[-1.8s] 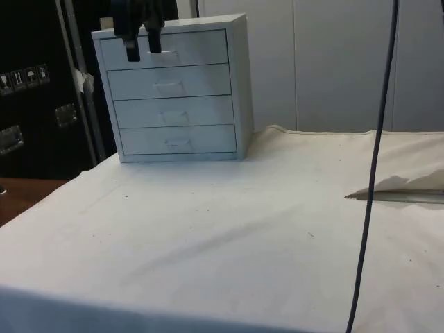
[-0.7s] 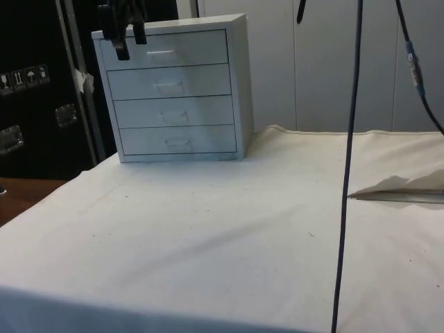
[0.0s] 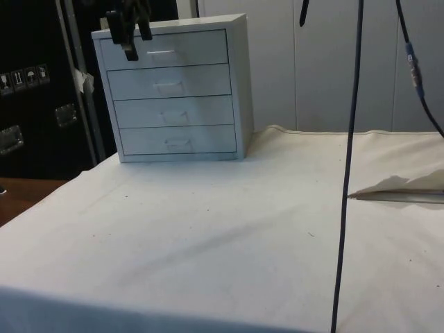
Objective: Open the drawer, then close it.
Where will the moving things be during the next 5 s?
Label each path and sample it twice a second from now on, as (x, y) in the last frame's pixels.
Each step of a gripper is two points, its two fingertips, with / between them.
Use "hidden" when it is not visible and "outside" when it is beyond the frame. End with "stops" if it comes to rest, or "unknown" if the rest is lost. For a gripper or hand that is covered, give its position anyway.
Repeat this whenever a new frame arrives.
white metal drawer: (165, 50) (165, 50) (165, 50) (165, 50) (165, 50) (165, 50) (165, 50) (165, 50) (161, 50) (157, 51) (153, 52)
black robot gripper: (132, 60)/(147, 40) (139, 64)/(152, 41) (145, 68)/(158, 43) (149, 70)/(161, 43) (149, 77)/(162, 49) (156, 74)/(162, 59) (159, 69)/(162, 60) (160, 64)/(162, 60) (154, 64)/(156, 59) (148, 64)/(150, 59) (142, 67)/(144, 62)

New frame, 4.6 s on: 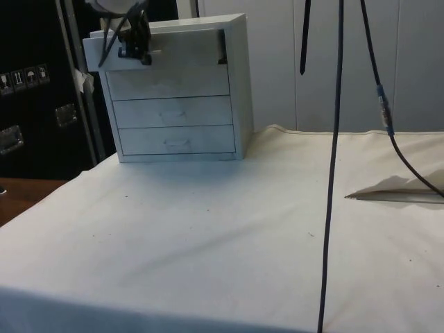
white metal drawer: (156, 51) (152, 53) (148, 55) (145, 56) (144, 57) stops
black robot gripper: (147, 64)/(148, 59) (141, 68)/(142, 62) (134, 71)/(136, 66) (128, 76)/(131, 67) (122, 86)/(129, 62) (111, 97)/(124, 61) (100, 109)/(117, 69) (98, 112)/(115, 71) (101, 109)/(115, 76) (108, 98)/(114, 84) (110, 82)/(113, 79)

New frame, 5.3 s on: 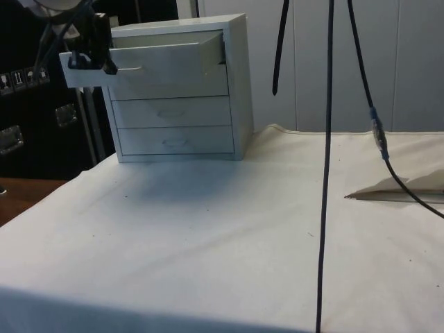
white metal drawer: (144, 60) (144, 60) (144, 60) (146, 59) (147, 59) (152, 57) (156, 55) (160, 54) (163, 52) stops
black robot gripper: (112, 74)/(114, 70) (117, 70)/(119, 67) (122, 67)/(125, 64) (129, 65)/(132, 62) (135, 63)/(138, 60) (145, 59)/(148, 56) (151, 56)/(154, 53) (156, 54)/(159, 51) (160, 52)/(163, 49) (161, 50)/(164, 47) (154, 47)/(158, 44)

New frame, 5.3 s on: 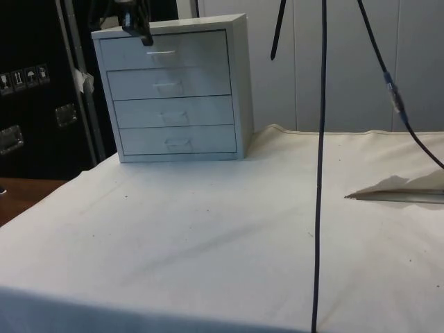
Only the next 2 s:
black robot gripper: (148, 46)/(151, 43) (135, 50)/(139, 48) (123, 55)/(127, 53) (113, 60)/(122, 51) (108, 62)/(123, 45)

